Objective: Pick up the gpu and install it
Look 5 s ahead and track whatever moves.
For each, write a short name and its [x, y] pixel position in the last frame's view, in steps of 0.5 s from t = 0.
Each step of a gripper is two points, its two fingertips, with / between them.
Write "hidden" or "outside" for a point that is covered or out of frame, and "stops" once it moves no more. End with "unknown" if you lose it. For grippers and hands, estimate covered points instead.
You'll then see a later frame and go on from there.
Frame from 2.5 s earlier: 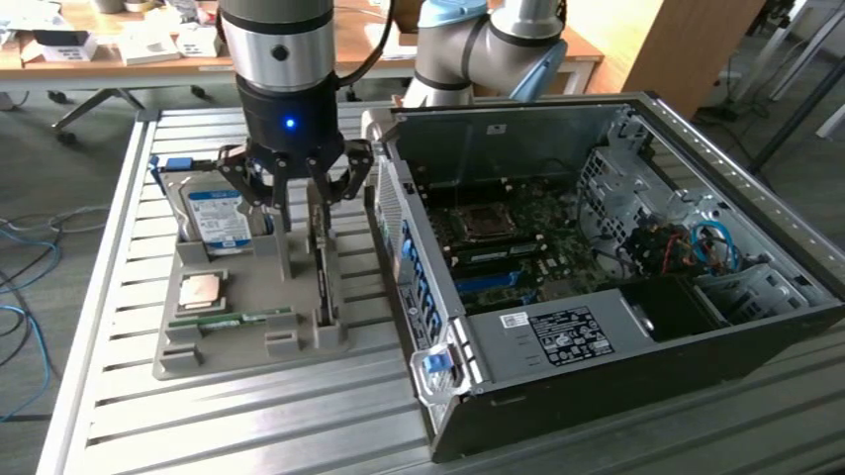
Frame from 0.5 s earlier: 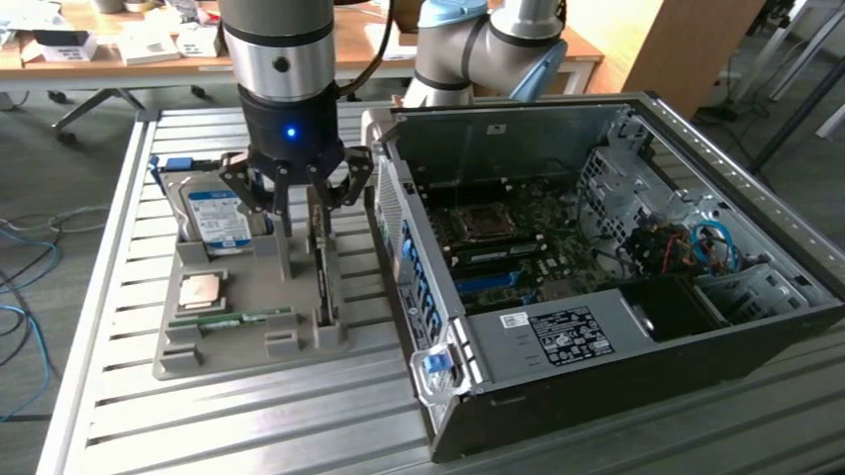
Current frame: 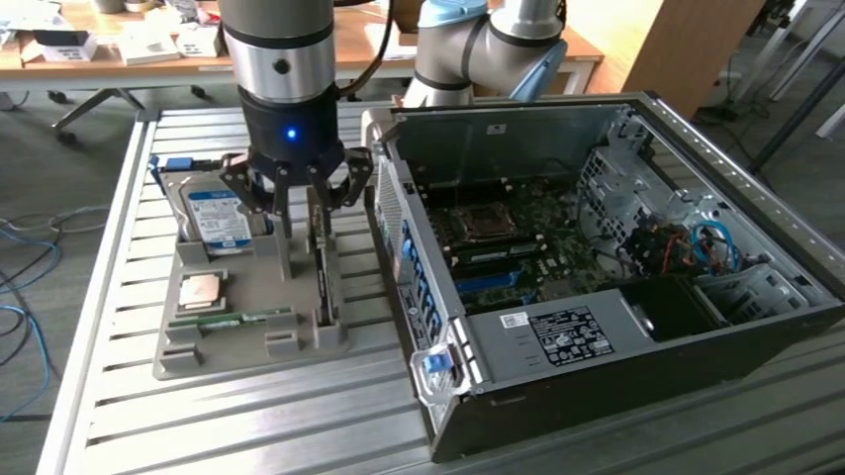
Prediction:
gripper: [325, 230]/[290, 233] [325, 231]/[290, 234] [326, 232]/[290, 235] [326, 234]/[290, 237] [326, 236]/[291, 239] [326, 240]/[291, 243] [326, 241]/[291, 244] [328, 241]/[293, 244] stops

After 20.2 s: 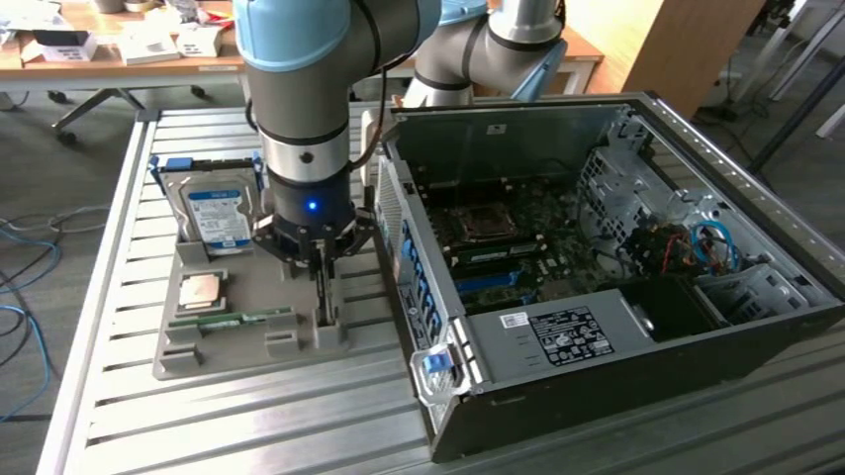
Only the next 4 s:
slim dark graphics card: [321, 260] [321, 260] [321, 258] [320, 254] [320, 249] [319, 243] [318, 234] [318, 226] [317, 219]
gripper: [328, 275]/[314, 276] [328, 275]/[314, 276] [328, 274]/[314, 275] [327, 269]/[314, 270] [327, 263]/[313, 265] [326, 254]/[312, 256] [325, 244]/[311, 246] [325, 235]/[310, 236] [324, 228]/[309, 230]

